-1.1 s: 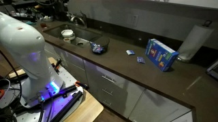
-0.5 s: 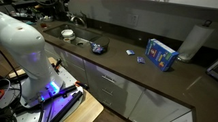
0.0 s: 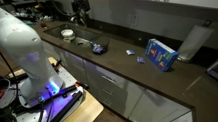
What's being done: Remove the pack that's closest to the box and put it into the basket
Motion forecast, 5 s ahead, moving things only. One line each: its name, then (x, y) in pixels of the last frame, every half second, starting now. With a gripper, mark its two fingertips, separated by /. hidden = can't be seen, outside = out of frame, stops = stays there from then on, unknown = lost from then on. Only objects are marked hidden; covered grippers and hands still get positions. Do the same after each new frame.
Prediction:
small blue snack pack: (141, 60) (140, 59) (140, 59) (140, 58) (140, 58) (140, 58) (140, 58) (139, 57) (139, 57) (139, 57) (137, 55)
black two-finger gripper: (78, 23)/(87, 23) (102, 29)/(110, 31) (111, 33)/(120, 35) (120, 36)/(128, 38) (127, 43)/(135, 45) (131, 51)/(139, 53) (134, 56)/(142, 58) (137, 58)/(144, 61) (138, 60)/(145, 63) (139, 59)/(143, 61) (138, 57)/(140, 59)

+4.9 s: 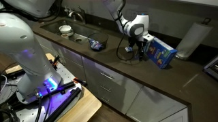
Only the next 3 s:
small blue snack pack: (138, 56) (132, 48) (120, 37) (108, 25) (93, 20) (88, 31) (93, 40)
black two-finger gripper: (138, 58)/(141, 60) (133, 49)/(135, 50) (121, 37)/(124, 38) (109, 25)/(112, 26) (93, 21)/(96, 22) (87, 23)/(91, 24) (90, 24)/(99, 25)

